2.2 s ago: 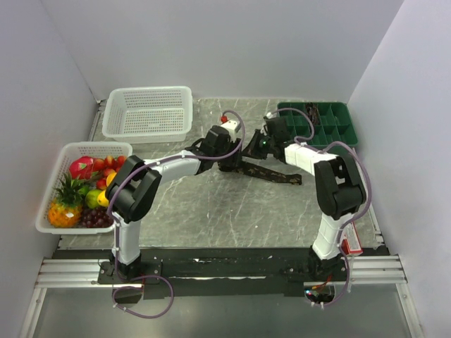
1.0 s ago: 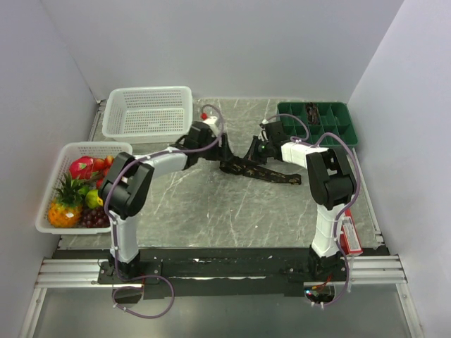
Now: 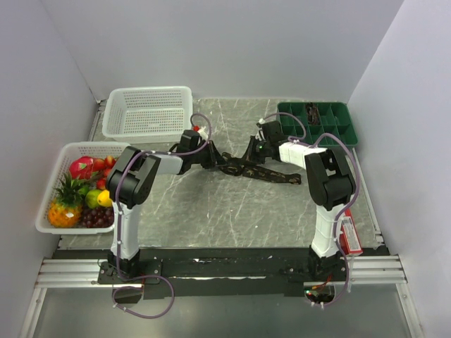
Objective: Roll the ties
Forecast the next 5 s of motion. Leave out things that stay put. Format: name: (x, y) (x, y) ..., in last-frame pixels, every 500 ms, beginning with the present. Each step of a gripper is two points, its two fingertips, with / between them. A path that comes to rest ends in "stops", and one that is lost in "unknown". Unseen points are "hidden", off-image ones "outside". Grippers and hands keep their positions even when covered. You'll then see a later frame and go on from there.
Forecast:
dark patterned tie: (255, 170) (255, 170) (250, 166) (248, 163) (247, 161) (249, 161) (250, 160) (251, 160) (253, 160) stops
robot's left gripper: (227, 164)/(227, 164) (226, 163)/(226, 163) (220, 157)/(220, 157) (216, 153)/(216, 153) (221, 148)/(221, 148) (228, 147)/(228, 147) (227, 144)/(227, 144) (229, 147)/(229, 147) (232, 149)/(241, 151) (235, 150)/(246, 154) (239, 153)/(254, 159)
robot's right gripper: (240, 162)/(240, 162) (243, 157)/(243, 157) (238, 165)/(238, 165) (232, 159)/(232, 159) (230, 159)/(230, 159) (229, 158)/(229, 158) (232, 156)/(232, 156) (242, 161)/(242, 161) (246, 151)/(246, 151) (254, 147)/(254, 147) (254, 146)/(254, 146)

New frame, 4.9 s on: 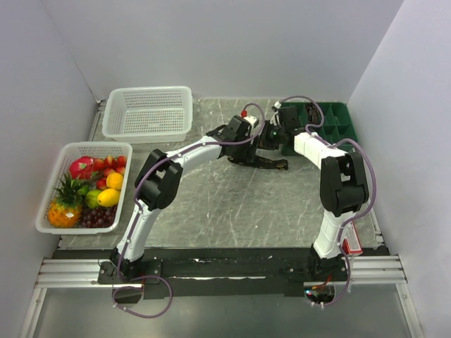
dark patterned tie: (256, 161) (256, 161) (255, 161) (254, 160) (253, 159) (252, 159) (249, 159) (244, 158) (239, 158) (235, 158) (234, 158)
robot's left gripper: (239, 153)/(254, 158) (240, 154)/(256, 161) (241, 155)/(256, 161) (224, 149)/(241, 152) (223, 154)/(238, 152) (232, 157)/(236, 155) (231, 155)/(231, 155) (219, 148)/(219, 148) (228, 144)/(228, 144) (223, 148)/(223, 148) (218, 144)/(218, 145)
robot's right gripper: (254, 146)/(254, 146) (252, 152)/(252, 152) (252, 156)/(252, 156) (251, 158)/(251, 158) (251, 158)/(251, 158) (250, 158)/(250, 158) (249, 158)/(249, 158) (248, 160)/(248, 160) (242, 160)/(242, 160) stops

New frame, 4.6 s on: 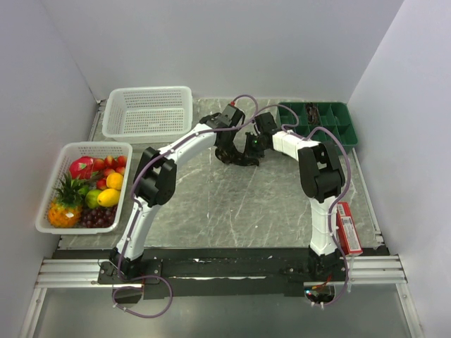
robot's left gripper: (222, 147)/(222, 147) (218, 143)/(218, 143) (221, 144)/(221, 144) (222, 145)/(222, 145) (228, 146)/(233, 149) (233, 148)/(239, 151) (233, 153)/(247, 159) (237, 155)/(251, 160) (236, 155)/(250, 159) (230, 150)/(245, 153) (215, 145)/(232, 145)
robot's right gripper: (242, 160)/(242, 160) (242, 160)/(242, 160) (241, 159)/(241, 159) (229, 153)/(229, 153) (229, 156)/(229, 156) (237, 155)/(237, 155) (249, 154)/(249, 154) (249, 151)/(249, 151) (244, 153)/(244, 153) (243, 157)/(243, 157) (243, 157)/(243, 157)

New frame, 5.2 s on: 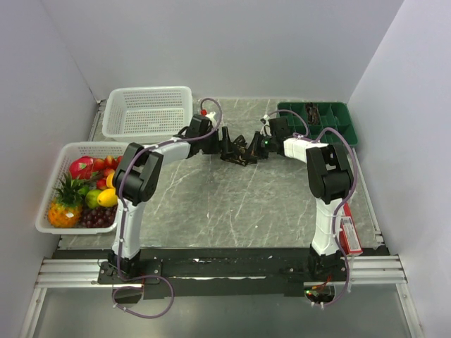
robot's left gripper: (219, 151)/(234, 150) (226, 153)/(234, 152) (226, 153)/(233, 152) (225, 153)/(234, 152) (227, 153)/(236, 152) (229, 152)/(235, 152) (228, 153)/(236, 152) (228, 153)/(236, 152) (231, 154)/(236, 153) stops
robot's right gripper: (243, 157)/(243, 157) (244, 155)/(244, 155) (244, 120)/(244, 120) (241, 137)/(241, 137) (239, 150)/(239, 150) (246, 148)/(246, 148) (242, 124)/(242, 124) (239, 145)/(239, 145) (239, 152)/(239, 152) (245, 152)/(245, 152) (247, 150)/(247, 150)

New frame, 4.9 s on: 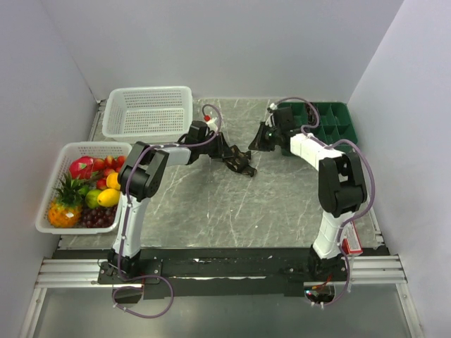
dark patterned tie: (240, 161) (240, 161) (240, 161) (240, 161) (240, 167) (239, 170) (240, 170) (237, 167) (230, 162) (222, 162) (221, 159)
robot's left gripper: (233, 156)/(234, 156) (230, 156)/(238, 154) (230, 158)/(238, 156) (235, 160)/(235, 160) (236, 165)/(237, 165) (234, 163)/(234, 164) (238, 164)/(238, 164) (234, 161)/(234, 161) (227, 156)/(228, 156) (215, 159)/(216, 158) (214, 157)/(215, 157)
robot's right gripper: (249, 148)/(249, 148) (240, 163)/(240, 163) (240, 163)/(240, 163) (240, 163)/(240, 163) (243, 155)/(256, 160) (241, 157)/(251, 160) (232, 161)/(240, 161) (231, 165)/(236, 166) (232, 168)/(239, 170) (234, 174)/(243, 177) (233, 170)/(241, 174)

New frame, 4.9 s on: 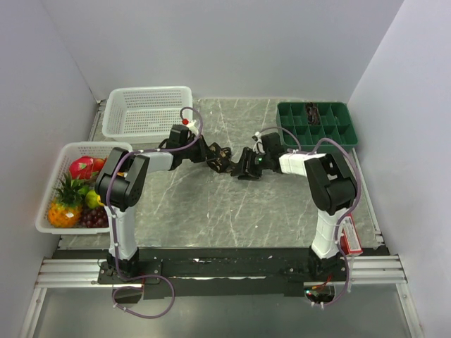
robot's left gripper: (214, 157)/(215, 157) (214, 157)/(215, 156) (214, 156)/(215, 155) (214, 155)/(215, 155) (214, 155)/(215, 155) (209, 156)/(216, 155) (212, 162)/(219, 160) (210, 159)/(217, 155) (211, 160)/(220, 154) (217, 156)/(218, 156) (214, 160)/(224, 154)
robot's right gripper: (232, 174)/(239, 177) (232, 163)/(239, 167) (232, 165)/(232, 165) (221, 155)/(221, 155) (214, 152)/(215, 153) (207, 146)/(215, 153) (208, 144)/(217, 151) (208, 144)/(218, 151) (207, 145)/(218, 151) (208, 146)/(220, 151) (210, 148)/(222, 153)

